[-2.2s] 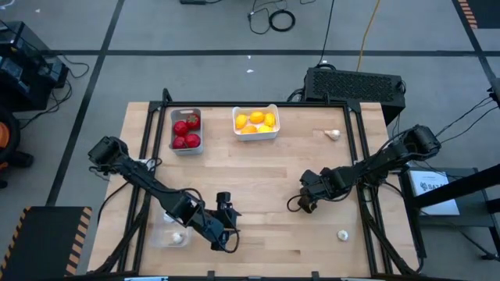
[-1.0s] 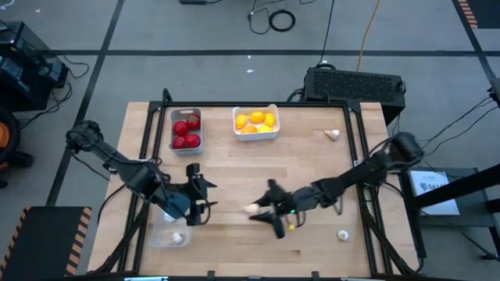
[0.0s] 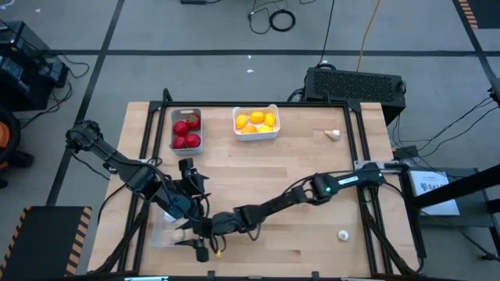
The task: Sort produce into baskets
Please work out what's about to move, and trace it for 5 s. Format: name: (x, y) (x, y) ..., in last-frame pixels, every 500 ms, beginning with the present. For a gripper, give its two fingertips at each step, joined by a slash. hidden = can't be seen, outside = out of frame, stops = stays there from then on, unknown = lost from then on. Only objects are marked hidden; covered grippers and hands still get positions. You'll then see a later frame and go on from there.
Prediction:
long-stemmed garlic bulb: (333, 134) (333, 134) (333, 134) (333, 134) (333, 134) hidden (333, 134) (330, 138) (327, 144) (324, 149) hidden
robot's left gripper: (209, 178)/(211, 193) (210, 179)/(211, 193) (206, 179)/(209, 194) (205, 181)/(208, 196) (205, 184)/(207, 199) (209, 181)/(212, 196) (209, 180)/(212, 195) (209, 178)/(213, 193) (209, 177)/(213, 192) (212, 177)/(216, 191) (213, 190)/(215, 205)
robot's right gripper: (175, 241)/(174, 230) (173, 230)/(174, 216) (194, 234)/(195, 217) (266, 216)/(268, 199) (291, 210)/(291, 193) (319, 152)/(329, 141) (324, 130)/(335, 122) (327, 134)/(336, 126) (330, 142)/(337, 134) (327, 149)/(331, 145) (303, 182)/(308, 178)

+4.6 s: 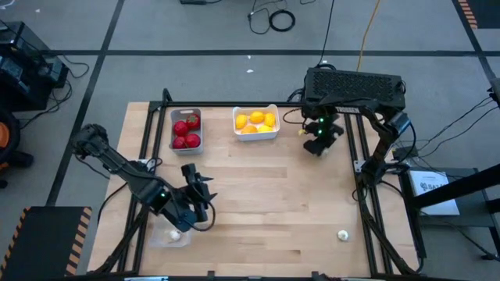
long-stemmed garlic bulb: (323, 150) hidden (245, 212) (208, 215) (179, 218) (181, 221) stops
robot's left gripper: (213, 178)/(217, 193) (213, 192)/(215, 206) (210, 160)/(214, 173) (196, 145)/(202, 157) (191, 141)/(197, 153) (189, 140)/(196, 152) (186, 143)/(193, 154) (190, 156)/(196, 168) (231, 186)/(231, 200) (234, 187)/(235, 200) (234, 189)/(235, 202)
robot's right gripper: (322, 154)/(326, 151) (294, 192)/(298, 187) (235, 217)/(235, 207) (187, 237)/(188, 226) (171, 219)/(172, 208) (172, 224)/(174, 206) (236, 227)/(235, 209) (284, 242)/(287, 221) (333, 241)/(339, 223) (345, 242)/(353, 227) (342, 243)/(349, 228)

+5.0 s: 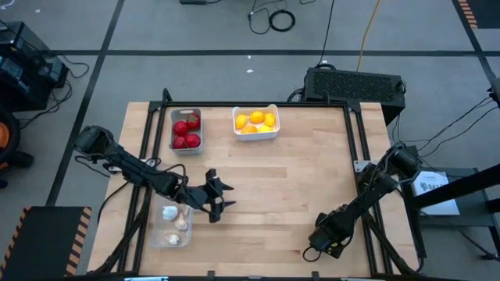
small round garlic bulb: hidden hidden hidden hidden (179, 215) (180, 213) (181, 209) (183, 206) stops
robot's left gripper: (234, 189)/(235, 202) (234, 190)/(235, 203) (233, 196)/(233, 210) (220, 179)/(222, 191) (194, 157)/(200, 168) (192, 157)/(198, 168) (192, 158)/(198, 169) (198, 164)/(204, 175) (222, 175)/(225, 187) (221, 166)/(223, 180) (212, 148)/(214, 160)
robot's right gripper: (342, 243)/(349, 228) (343, 243)/(347, 232) (317, 250)/(318, 244) (234, 243)/(233, 234) (185, 225)/(185, 216) (171, 216)/(172, 205) (177, 219)/(179, 204) (236, 200)/(235, 185) (275, 169)/(277, 154) (285, 165)/(287, 151) (291, 166)/(291, 154)

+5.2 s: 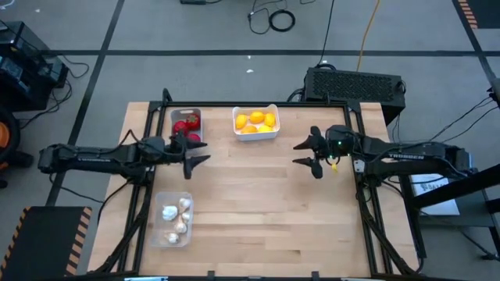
robot's right gripper: (292, 161)/(292, 150) (298, 161)/(299, 153) (302, 169)/(302, 164) (307, 156)/(307, 152) (308, 152)/(308, 149) stops

